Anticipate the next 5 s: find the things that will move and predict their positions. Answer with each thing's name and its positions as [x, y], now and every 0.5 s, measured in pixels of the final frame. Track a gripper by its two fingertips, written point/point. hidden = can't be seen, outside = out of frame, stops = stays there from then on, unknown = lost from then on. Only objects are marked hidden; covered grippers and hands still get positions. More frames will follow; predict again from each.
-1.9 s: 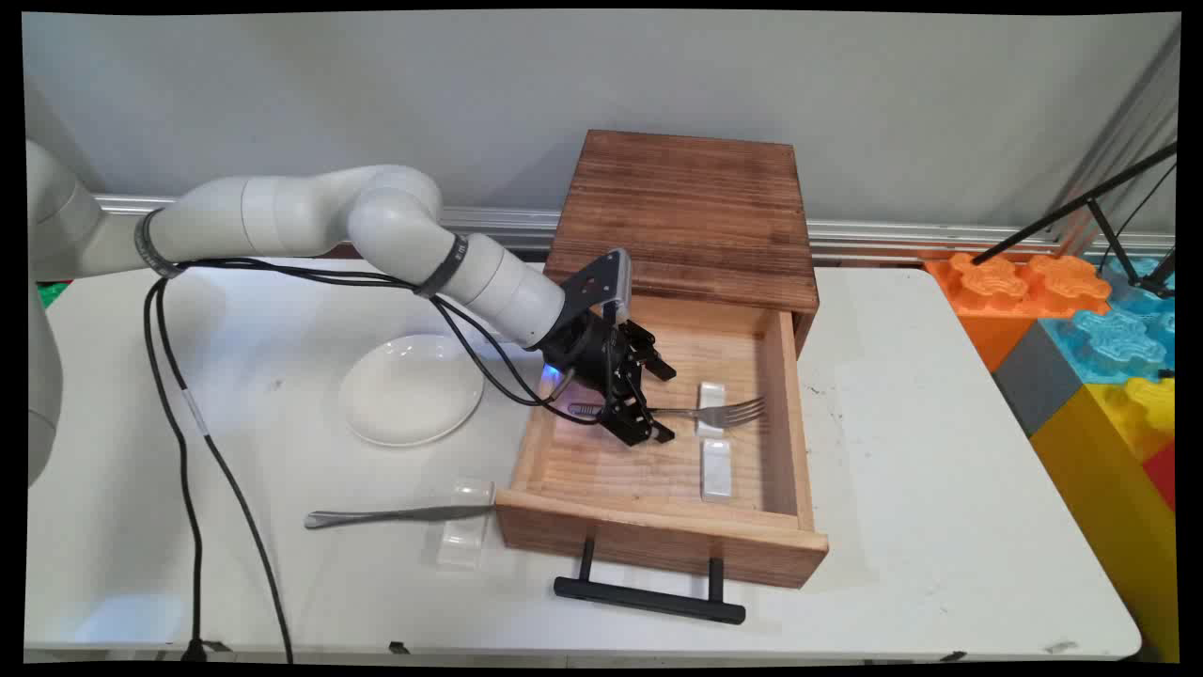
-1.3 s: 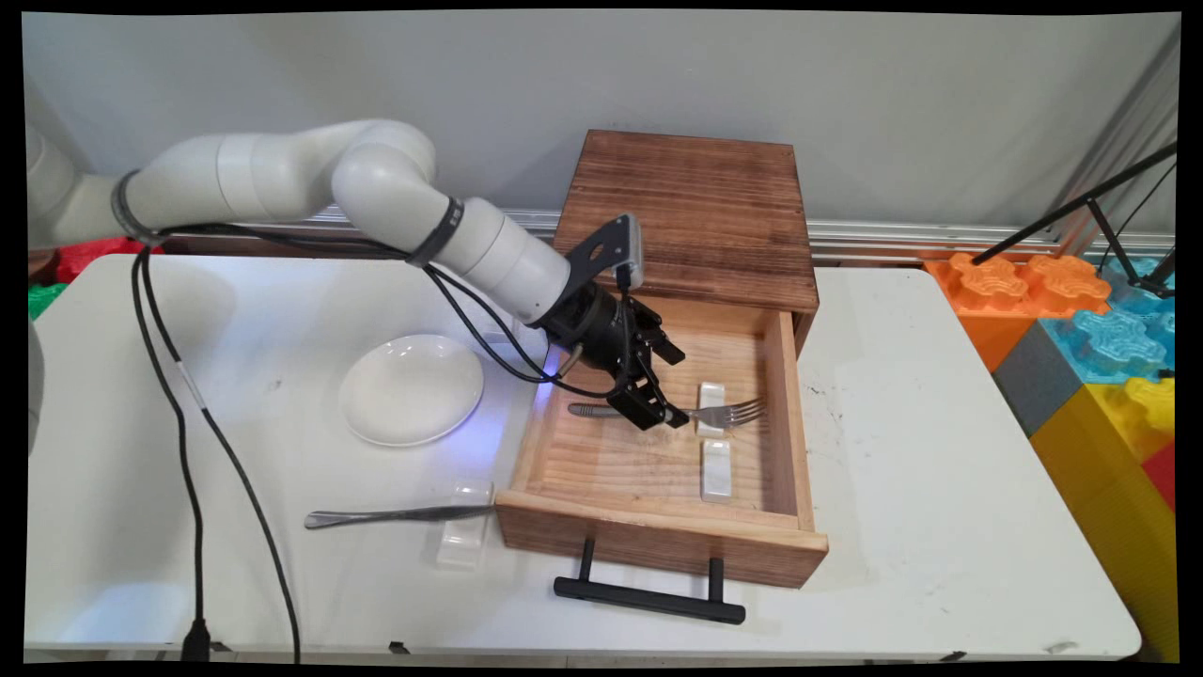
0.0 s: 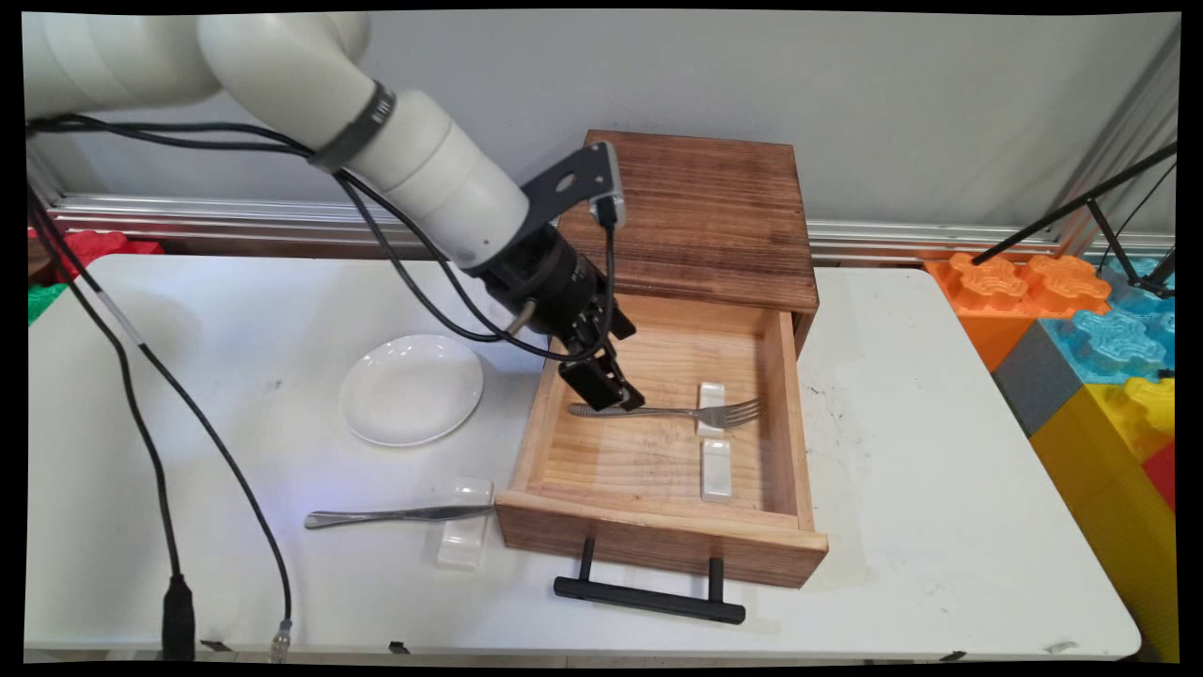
black robot gripper: [641, 402]/[632, 331] [583, 394]/[577, 320] [519, 393]/[519, 316] [436, 424]/[448, 346] [374, 463]/[394, 384] [356, 497]/[376, 419] [360, 523]/[379, 448] [373, 539]/[390, 464] [382, 543]/[397, 468] [390, 545]/[405, 470] [400, 536]/[412, 483]

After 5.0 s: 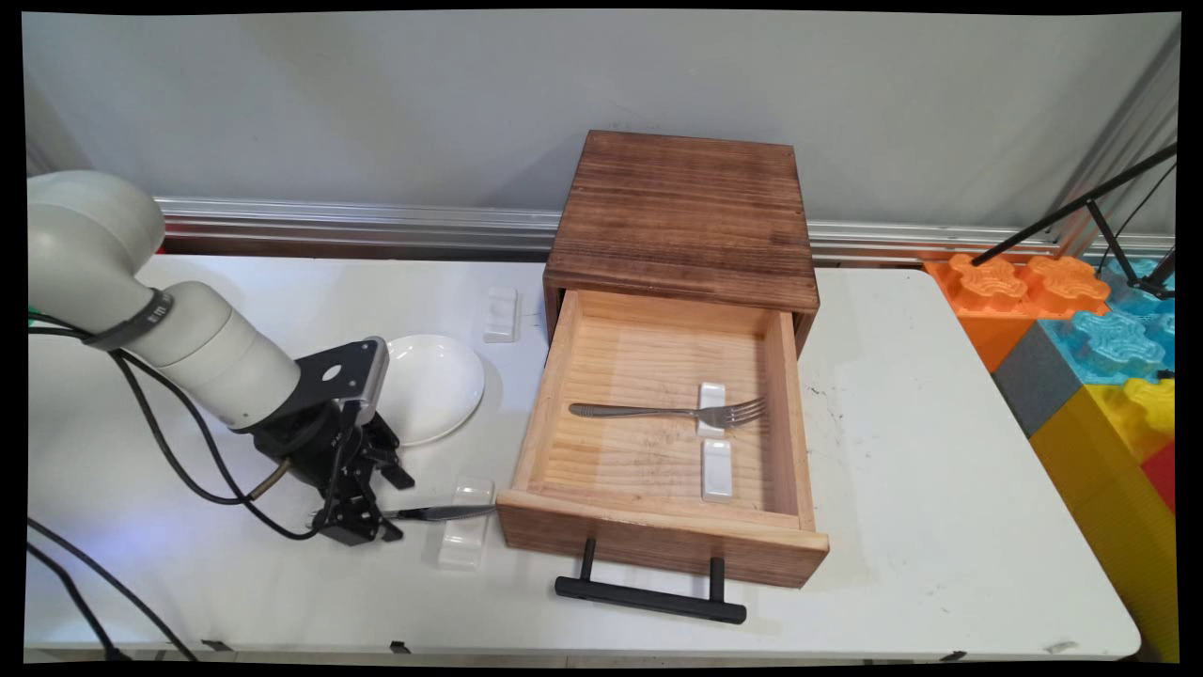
silver table knife: [400, 513] [400, 509] [391, 498] [389, 460] [408, 419] [483, 399] [550, 393] [605, 406] [648, 420] [663, 436] [669, 451]
black robot gripper: [400, 536]/[412, 483] [401, 516]/[407, 503] [387, 506]/[395, 493] [388, 468]/[396, 455] [408, 429]/[414, 414] [483, 410]/[489, 395] [549, 404]/[555, 389] [602, 417]/[607, 402] [644, 431]/[648, 416] [657, 446]/[660, 431] [665, 460]/[667, 445]

